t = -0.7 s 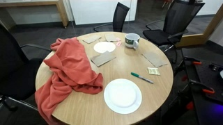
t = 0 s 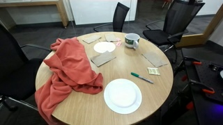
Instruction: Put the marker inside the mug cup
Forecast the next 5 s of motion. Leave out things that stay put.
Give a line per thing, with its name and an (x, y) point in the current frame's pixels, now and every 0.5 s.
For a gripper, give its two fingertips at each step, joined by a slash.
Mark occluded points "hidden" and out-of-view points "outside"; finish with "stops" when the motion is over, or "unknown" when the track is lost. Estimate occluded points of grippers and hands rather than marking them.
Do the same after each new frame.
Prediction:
green-capped marker: (142, 78) (142, 78) (142, 78) (142, 78) (142, 78) (142, 78) (142, 78) (142, 78) (142, 78) (141, 73) (139, 68)
gripper: outside/(190, 3) (188, 1)/(188, 8) (171, 14)/(173, 23) (156, 33)/(155, 42) (145, 46)/(141, 56) (139, 56)/(135, 66) (141, 63)/(137, 73) (141, 67)/(138, 77) (141, 68)/(137, 77) (139, 71)/(137, 77) (137, 73)/(137, 74)

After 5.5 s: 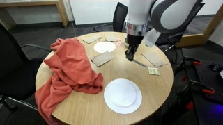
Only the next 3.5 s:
green-capped marker: (137, 62) (133, 36) (130, 20) (129, 19) (127, 18) (128, 20) (131, 26) (132, 30)
gripper: (131, 59)/(130, 61) (127, 31)/(126, 32) (125, 11)/(124, 12) (126, 3)/(124, 4) (125, 8)/(124, 8) (127, 15)/(125, 15) (130, 21)/(128, 22) (132, 26)/(129, 27)

